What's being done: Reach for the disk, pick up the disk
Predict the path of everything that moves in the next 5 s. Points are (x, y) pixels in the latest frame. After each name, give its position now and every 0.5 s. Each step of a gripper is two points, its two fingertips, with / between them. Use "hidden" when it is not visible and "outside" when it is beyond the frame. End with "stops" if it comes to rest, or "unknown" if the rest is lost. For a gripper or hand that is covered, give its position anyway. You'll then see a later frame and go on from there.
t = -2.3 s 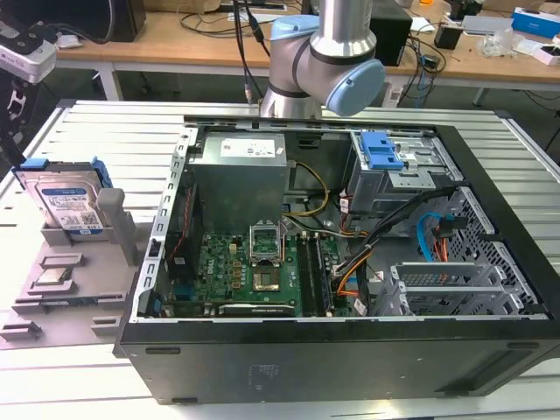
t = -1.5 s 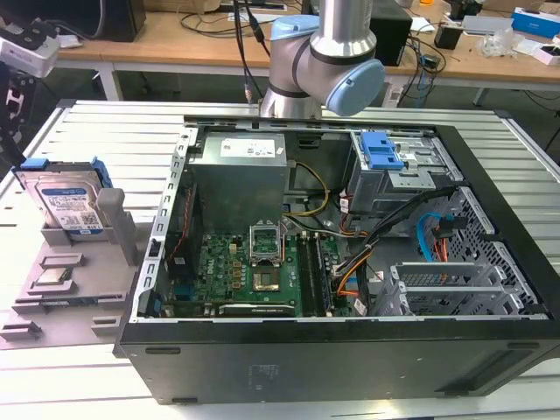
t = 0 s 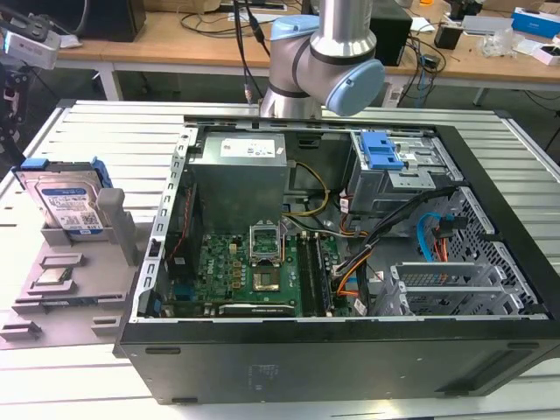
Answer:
black two-finger gripper: (19, 168)/(24, 165) (19, 168)/(23, 164) (19, 168)/(22, 164) (18, 168)/(22, 164) (15, 170)/(23, 161) (7, 175)/(25, 153) (6, 176)/(27, 151) (9, 178)/(31, 151) (17, 180)/(37, 154) (24, 183)/(44, 158) (31, 185)/(50, 161)

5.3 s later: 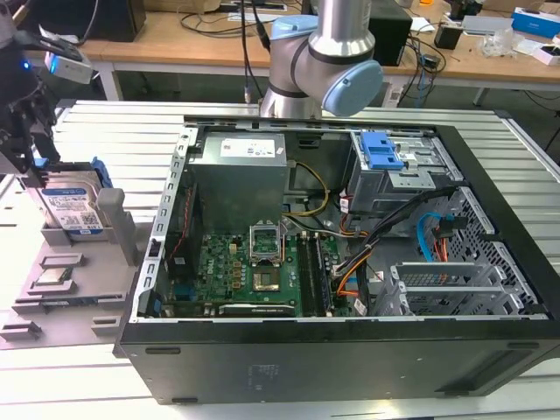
hard disk in blue caddy: (70, 203) (70, 203) (70, 203) (70, 202) (71, 201) (72, 200) (73, 199) (73, 199) (72, 198) (71, 196) (69, 190)
black two-finger gripper: (36, 186)/(54, 163) (39, 191)/(57, 167) (42, 196)/(59, 171) (44, 197)/(60, 174) (46, 197)/(58, 176) (47, 196)/(57, 177) (48, 196)/(56, 178) (48, 196)/(56, 178) (47, 195)/(55, 178) (46, 193)/(54, 176) (42, 187)/(51, 170)

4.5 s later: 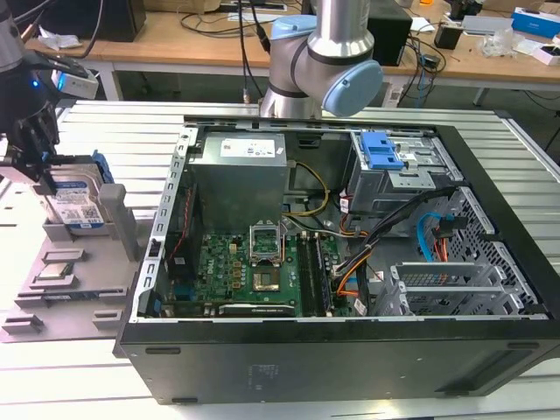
hard disk in blue caddy: (71, 196) (69, 190) (66, 183) (63, 176) (61, 168) (58, 162) (53, 153) (49, 143) (45, 134) (40, 124) (36, 114)
black two-finger gripper: (46, 193)/(54, 176) (42, 187)/(51, 170) (38, 181)/(47, 163) (34, 172)/(43, 155) (29, 164)/(39, 146) (25, 157)/(35, 139) (19, 147)/(29, 130) (13, 135)/(23, 119) (7, 125)/(18, 108) (3, 114)/(13, 98) (0, 106)/(9, 89)

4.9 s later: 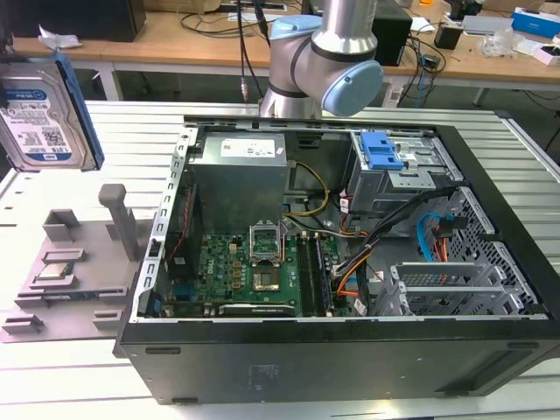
hard disk in blue caddy: (37, 116) (31, 103) (26, 90) (20, 76) (16, 66) (10, 54) (6, 44) (11, 40) (15, 36) (20, 33) (29, 30)

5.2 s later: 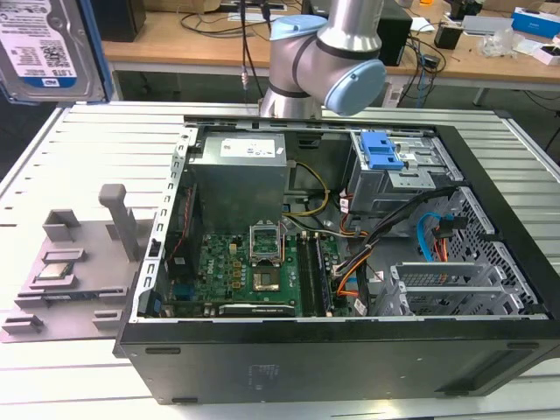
hard disk in blue caddy: (39, 30) (64, 32) (91, 33) (119, 33) (143, 34) (167, 35) (191, 36) (216, 37) (238, 37) (260, 38) (283, 39)
black two-finger gripper: outside (26, 9)/(39, 0) (46, 10)/(57, 0) (79, 11)/(88, 0) (105, 12)/(113, 0) (132, 13)/(138, 1) (158, 15)/(163, 1) (185, 16)/(188, 2) (210, 17)/(212, 2) (235, 18)/(236, 3) (259, 19)/(260, 4)

